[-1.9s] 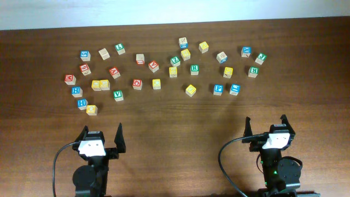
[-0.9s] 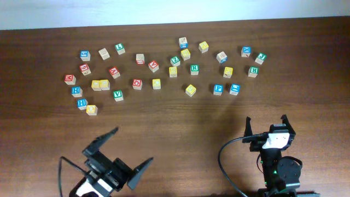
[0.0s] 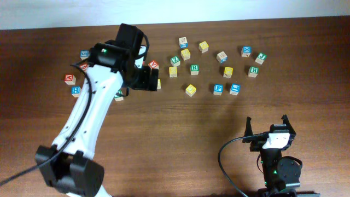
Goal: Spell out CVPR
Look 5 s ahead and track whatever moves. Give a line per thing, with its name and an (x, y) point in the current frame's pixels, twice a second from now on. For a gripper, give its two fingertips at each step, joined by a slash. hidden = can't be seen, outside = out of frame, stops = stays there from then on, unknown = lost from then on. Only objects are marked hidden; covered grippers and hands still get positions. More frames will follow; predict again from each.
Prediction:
yellow C block: (156, 84) (156, 84) hidden hidden (149, 119) (146, 117) (143, 115) stops
green V block: (118, 95) hidden hidden hidden hidden hidden hidden (118, 95) (118, 95) (120, 94) (124, 90)
robot's left gripper: (125, 83)/(153, 85) (143, 80)/(169, 79) (151, 87)/(163, 86) (155, 87)/(159, 86) (145, 121)/(150, 121) (141, 118)/(148, 118) (134, 114)/(148, 114) (67, 101)/(87, 89) (107, 94)/(122, 88) (114, 97)/(121, 96) (115, 98)/(121, 97)

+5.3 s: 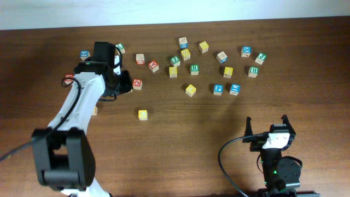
green V block: (127, 89) hidden hidden hidden hidden hidden (156, 114) stops
robot's left gripper: (123, 91)/(129, 89) (160, 114)/(166, 113) (154, 116)/(160, 116) (152, 116)/(158, 116) (150, 115)/(160, 115) (123, 93)/(148, 86) (63, 118)/(85, 98) stops
robot's right gripper: (249, 118)/(279, 117) (249, 118)/(279, 117) (249, 118)/(279, 117) (249, 118)/(279, 117) (249, 118)/(279, 117) (249, 118)/(279, 117) (241, 119)/(269, 114) (235, 150)/(255, 120) (220, 61)/(240, 44) (226, 72)/(250, 74) (214, 82)/(231, 84)

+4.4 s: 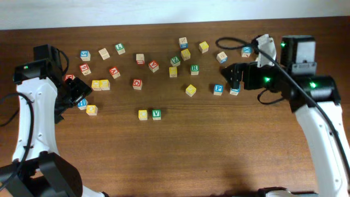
blue P block: (218, 90) (218, 90) hidden hidden hidden hidden hidden hidden (170, 115) stops
robot's right gripper: (225, 71)/(249, 70) (213, 82)/(231, 84) (208, 89)/(223, 89) (211, 88)/(218, 88) (213, 95)/(219, 95) (182, 110)/(187, 110) (168, 116)/(172, 115) (167, 116)/(172, 115) (164, 117)/(176, 116) (201, 72)/(227, 75) (207, 64)/(231, 70)

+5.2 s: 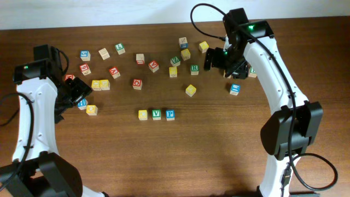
green R block: (194, 70) (194, 70) (194, 70) hidden hidden hidden (184, 113) stops
robot's left gripper: (64, 118)/(86, 98) (64, 118)/(86, 98) (64, 118)/(86, 98) (64, 118)/(86, 98) (64, 118)/(86, 98) (64, 118)/(86, 98) (64, 118)/(86, 98) (64, 118)/(86, 98) (64, 118)/(86, 98) (64, 118)/(86, 98) (89, 112)/(105, 97)
robot's right gripper: (205, 69)/(230, 76) (198, 57)/(222, 59) (186, 64)/(200, 62) (191, 69)/(196, 69) (192, 72)/(197, 72) (200, 84)/(205, 83) (181, 115)/(186, 114) (179, 116)/(187, 115) (194, 87)/(194, 87) (222, 93)/(222, 93) (251, 95)/(252, 95)

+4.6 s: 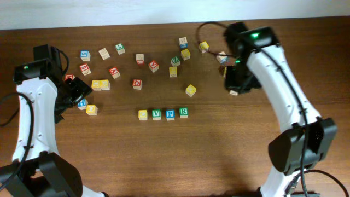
yellow C block: (143, 115) (143, 115) (145, 115) (147, 114) (150, 115) (153, 116) stops
green R block: (184, 113) (184, 113) (184, 113) (184, 113) (182, 114) (178, 115) (177, 116) stops
robot's left gripper: (64, 118)/(86, 98) (109, 112)/(125, 103) (120, 113)/(120, 113) (136, 118)/(136, 118) (142, 117)/(142, 117) (147, 121)/(147, 121) (143, 118)/(143, 118) (146, 119)/(146, 119) (145, 118)/(146, 118) (141, 111)/(141, 111) (154, 103)/(154, 103)
robot's right gripper: (240, 92)/(240, 92) (234, 100)/(245, 102) (205, 106)/(206, 106) (193, 110)/(193, 111) (184, 111)/(184, 111) (182, 113)/(182, 113) (186, 115)/(186, 115) (182, 118)/(182, 118) (182, 119)/(182, 119) (190, 118)/(190, 118) (187, 126)/(187, 126)

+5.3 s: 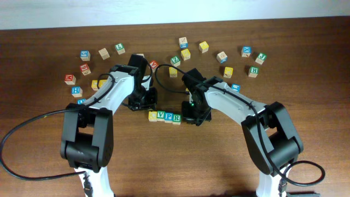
robot's left gripper: (153, 110)/(153, 110) (162, 108)/(162, 108) (161, 108)/(161, 108) (132, 118)/(132, 118) (147, 120)/(147, 120) (146, 121)/(146, 121) (140, 122)/(142, 122) (138, 122)/(141, 122) (139, 122)/(140, 122) (143, 118)/(143, 118) (145, 117)/(145, 117)
robot's right gripper: (188, 123)/(188, 123) (188, 122)/(188, 122) (188, 122)/(188, 122) (187, 128)/(187, 128) (183, 120)/(183, 120) (183, 119)/(183, 119) (181, 128)/(184, 129) (178, 127)/(181, 127) (178, 125)/(180, 126) (190, 127)/(192, 127) (184, 117)/(185, 118)

